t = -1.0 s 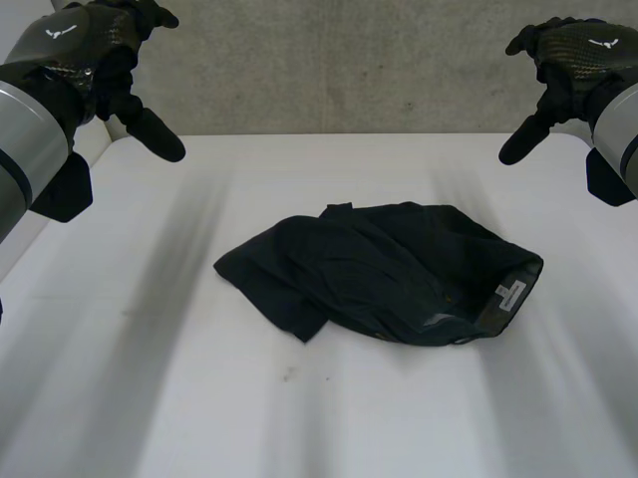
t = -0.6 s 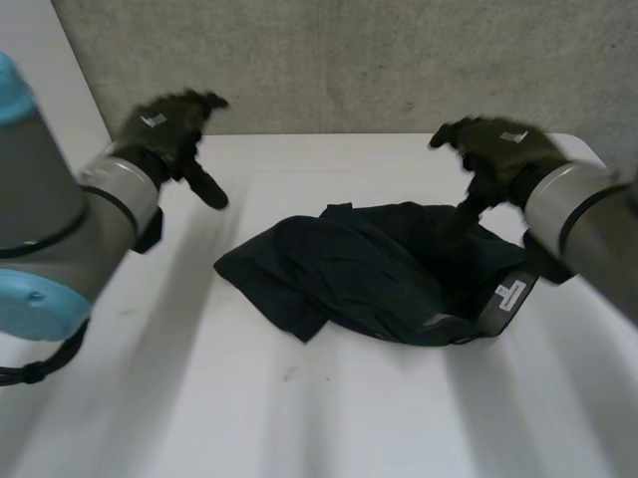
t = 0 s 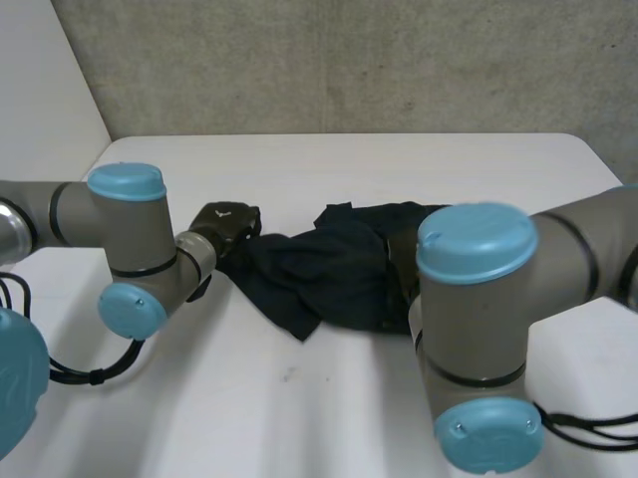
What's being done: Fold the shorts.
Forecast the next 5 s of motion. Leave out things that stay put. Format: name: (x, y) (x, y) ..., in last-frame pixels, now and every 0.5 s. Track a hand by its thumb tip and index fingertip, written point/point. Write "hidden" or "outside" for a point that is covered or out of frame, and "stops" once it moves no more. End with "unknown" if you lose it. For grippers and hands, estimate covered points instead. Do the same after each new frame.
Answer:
dark shorts: (382, 272) (329, 100) (341, 291) (316, 56) (324, 213) (341, 297) (364, 288) (370, 265) (374, 270) (385, 276) (407, 287)
left robot hand: (245, 261)/(257, 239) outside (221, 155)/(231, 127) outside (241, 231)/(249, 206) (216, 345)/(229, 316) (265, 219)/(277, 194) (281, 204)/(294, 151) (267, 246)/(285, 155) (266, 310)/(283, 223) (266, 312)/(286, 219)
right robot hand: (401, 297)/(393, 269) outside (405, 154)/(391, 127) outside (407, 240)/(396, 215) (451, 351)/(438, 326) (461, 283)/(451, 260) (464, 233)/(455, 187) (490, 268)/(478, 199) (496, 297)/(483, 259) (516, 246)/(502, 225)

